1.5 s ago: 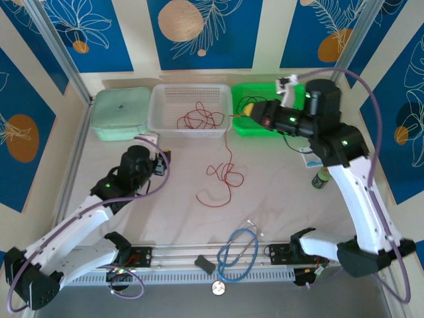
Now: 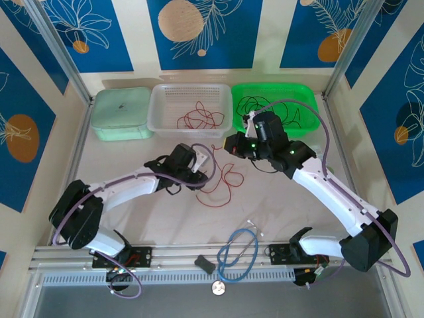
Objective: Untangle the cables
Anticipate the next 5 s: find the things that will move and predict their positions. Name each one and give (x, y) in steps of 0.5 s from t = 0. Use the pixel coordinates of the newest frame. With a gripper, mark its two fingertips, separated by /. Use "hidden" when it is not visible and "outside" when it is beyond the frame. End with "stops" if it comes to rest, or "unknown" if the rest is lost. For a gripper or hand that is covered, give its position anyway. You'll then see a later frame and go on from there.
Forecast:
red cable: (217, 164) (218, 164) (219, 164) (221, 163) (223, 162) (231, 157) (238, 151) (241, 148) (236, 142) (215, 124) (203, 120)
robot's left gripper: (196, 174)/(204, 179) (207, 171)/(212, 176) (205, 171)/(210, 178) (207, 177)/(209, 179) (204, 169)/(204, 169) (181, 138)/(181, 138) (168, 142)/(168, 142) (149, 137)/(149, 137) (141, 128)/(141, 128) (153, 89)/(153, 89) (162, 74)/(162, 74)
robot's right gripper: (226, 144)/(226, 144) (231, 143)/(231, 143) (234, 142)/(234, 142) (235, 142)/(235, 142) (244, 140)/(244, 140) (300, 143)/(300, 143) (331, 148)/(331, 148) (346, 152)/(346, 152) (337, 148)/(337, 149) (278, 100)/(278, 100) (227, 87)/(227, 87)

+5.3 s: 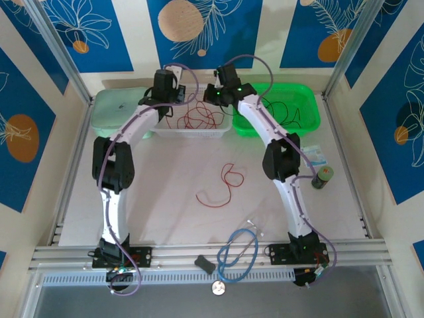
red cable: (225, 185) (225, 185) (225, 185) (225, 185) (225, 185) (225, 185) (224, 188) (224, 186) (223, 184) (221, 183) (206, 175)
robot's left gripper: (177, 88)/(177, 88) (179, 92)/(194, 95) (170, 79)/(191, 84) (165, 142)/(181, 141) (187, 192)/(199, 189) (190, 204)/(200, 201) (197, 199)/(198, 199) (197, 185)/(197, 185) (193, 183)/(193, 183) (189, 185)/(190, 184) (162, 162)/(162, 162)
robot's right gripper: (207, 97)/(207, 97) (207, 110)/(213, 112) (208, 111)/(219, 114) (226, 122)/(237, 123) (239, 138)/(249, 140) (240, 144)/(250, 145) (242, 145)/(252, 146) (242, 170)/(252, 172) (242, 184)/(250, 184) (242, 181)/(246, 181) (252, 181)/(252, 181)

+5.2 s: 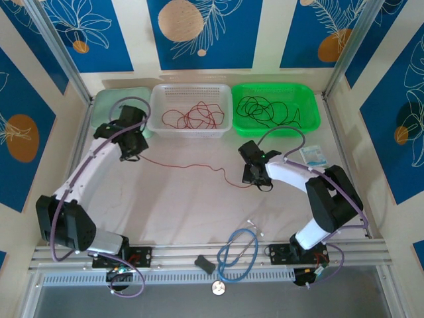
red cable: (196, 170) (189, 171) (182, 132) (187, 110) (195, 116) stops
robot's left gripper: (135, 149)/(135, 149) (115, 156)/(115, 156) (118, 121)/(118, 121) (143, 89)/(143, 89) (176, 100)/(186, 100) (166, 93)/(187, 95) (154, 82)/(178, 85) (121, 99)/(150, 100) (117, 151)/(143, 151) (121, 158)/(145, 159) (122, 151)/(145, 151)
robot's right gripper: (256, 180)/(256, 180) (261, 177)/(261, 177) (241, 126)/(241, 126) (222, 99)/(222, 99) (211, 106)/(211, 106) (207, 112)/(215, 112) (206, 102)/(219, 103) (235, 118)/(249, 119) (280, 159)/(295, 162) (290, 162)/(304, 165) (268, 145)/(288, 144)

